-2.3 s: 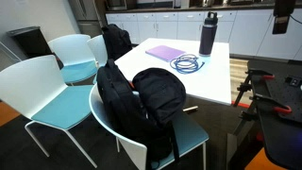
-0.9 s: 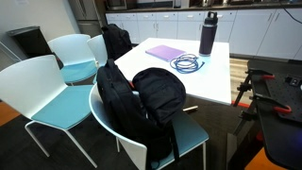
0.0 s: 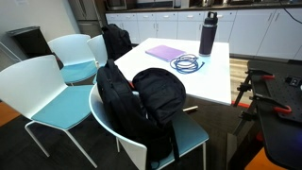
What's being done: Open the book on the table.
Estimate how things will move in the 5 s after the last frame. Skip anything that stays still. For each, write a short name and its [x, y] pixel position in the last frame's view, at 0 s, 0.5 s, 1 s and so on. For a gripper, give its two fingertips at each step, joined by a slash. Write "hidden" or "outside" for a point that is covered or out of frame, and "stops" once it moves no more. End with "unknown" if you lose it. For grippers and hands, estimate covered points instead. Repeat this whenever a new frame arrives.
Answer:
gripper: outside outside [184, 11]/[172, 9] [185, 22]/[175, 19] [185, 24]/[175, 21] [184, 28]/[173, 25] [178, 34]/[169, 31] [177, 37]/[168, 33] [176, 41]/[167, 38] [177, 45]/[169, 43] [179, 47]/[171, 45]

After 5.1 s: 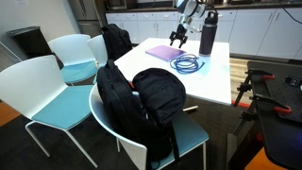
purple book: [165, 53] [164, 53] [163, 53] [162, 53] [162, 52] [161, 51] [160, 51] [156, 51] [154, 51] [154, 52] [154, 54]
gripper: [180, 48]/[172, 46] [179, 50]/[172, 48] [177, 50]/[175, 50] [176, 50]/[176, 50] [174, 44]/[174, 44] [170, 37]/[170, 37] [163, 35]/[163, 35] [157, 35]/[156, 35] [154, 32]/[153, 32] [153, 35]/[153, 35] [153, 40]/[153, 40]

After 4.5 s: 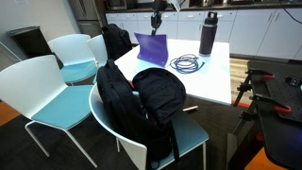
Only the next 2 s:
purple book: [154, 52] [154, 54] [152, 56] [151, 61] [151, 62]
gripper: [153, 35]/[153, 35] [153, 40]/[152, 40] [146, 46]/[146, 46] [140, 56]/[140, 56] [144, 47]/[140, 49]

